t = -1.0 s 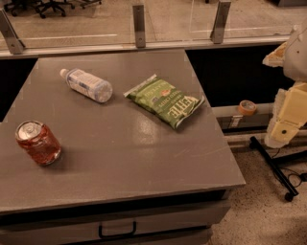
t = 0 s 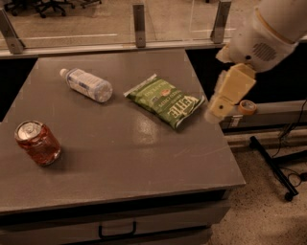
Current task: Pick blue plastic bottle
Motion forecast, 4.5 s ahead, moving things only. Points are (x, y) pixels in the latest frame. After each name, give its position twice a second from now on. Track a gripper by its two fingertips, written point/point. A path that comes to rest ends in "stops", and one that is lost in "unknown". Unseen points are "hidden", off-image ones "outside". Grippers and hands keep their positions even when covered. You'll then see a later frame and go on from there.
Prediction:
clear plastic bottle with blue label: (88, 86) (88, 86) (88, 86) (88, 86) (88, 86) (88, 86) (88, 86) (87, 86) (86, 87) (84, 68)
robot gripper: (211, 120)/(218, 57) (183, 111)/(199, 54) (156, 103)/(179, 52) (130, 97)/(161, 51) (109, 97)/(144, 56) (92, 98)/(137, 64) (82, 100)/(124, 69) (79, 101)/(112, 76) (86, 101)/(103, 83) (87, 86)/(104, 66)

